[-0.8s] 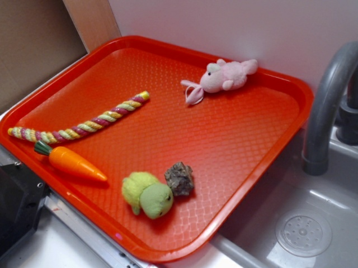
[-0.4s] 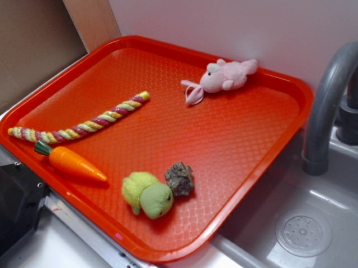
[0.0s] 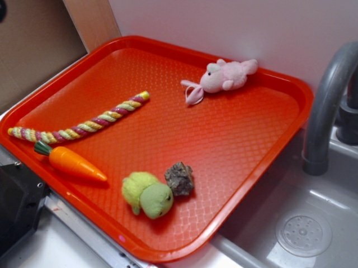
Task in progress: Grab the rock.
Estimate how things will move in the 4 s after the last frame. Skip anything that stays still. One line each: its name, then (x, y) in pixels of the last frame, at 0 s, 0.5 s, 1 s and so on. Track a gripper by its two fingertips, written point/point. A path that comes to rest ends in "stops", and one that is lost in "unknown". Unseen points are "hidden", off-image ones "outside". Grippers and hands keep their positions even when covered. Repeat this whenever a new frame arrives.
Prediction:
robot's right gripper: outside (48, 40)/(86, 52) (140, 97)/(178, 118) (161, 136)/(193, 164) (173, 158)/(200, 190) (176, 176)/(199, 211) (176, 182)/(197, 213) (174, 182)/(196, 212) (157, 149)/(182, 174)

